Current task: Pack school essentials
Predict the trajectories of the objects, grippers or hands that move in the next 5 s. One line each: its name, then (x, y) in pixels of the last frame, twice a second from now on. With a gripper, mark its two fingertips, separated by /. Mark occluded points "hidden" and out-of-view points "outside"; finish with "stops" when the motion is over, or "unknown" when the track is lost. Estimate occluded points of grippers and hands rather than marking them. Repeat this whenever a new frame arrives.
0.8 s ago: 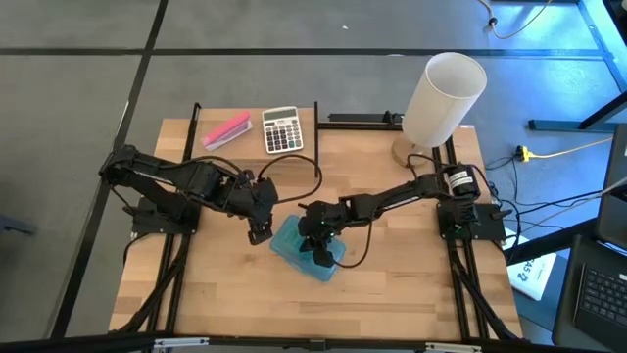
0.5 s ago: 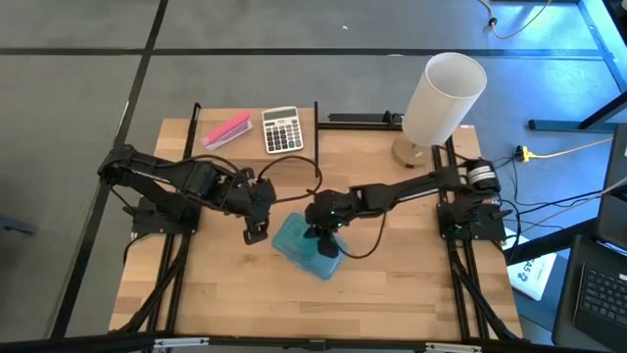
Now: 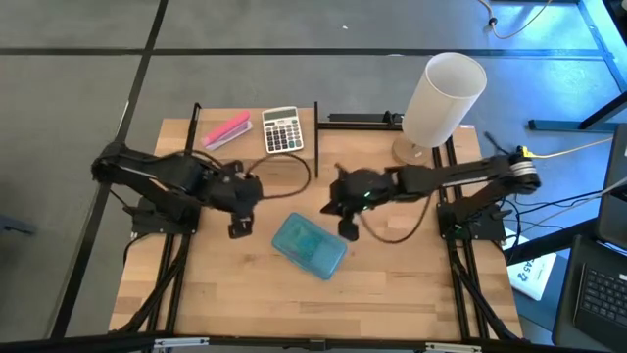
robot's left gripper: (256, 203)/(256, 205) (237, 196)/(237, 196) (235, 197)/(235, 197) (226, 188)/(226, 188) (228, 186)/(228, 186) (239, 196)/(239, 196) (244, 204)/(244, 204) stops
robot's right gripper: (320, 213)/(320, 213) (342, 182)/(342, 181) (351, 186)/(351, 186) (377, 186)/(377, 186) (396, 179)/(396, 179) (406, 179)/(406, 179) (396, 188)/(396, 188) stops

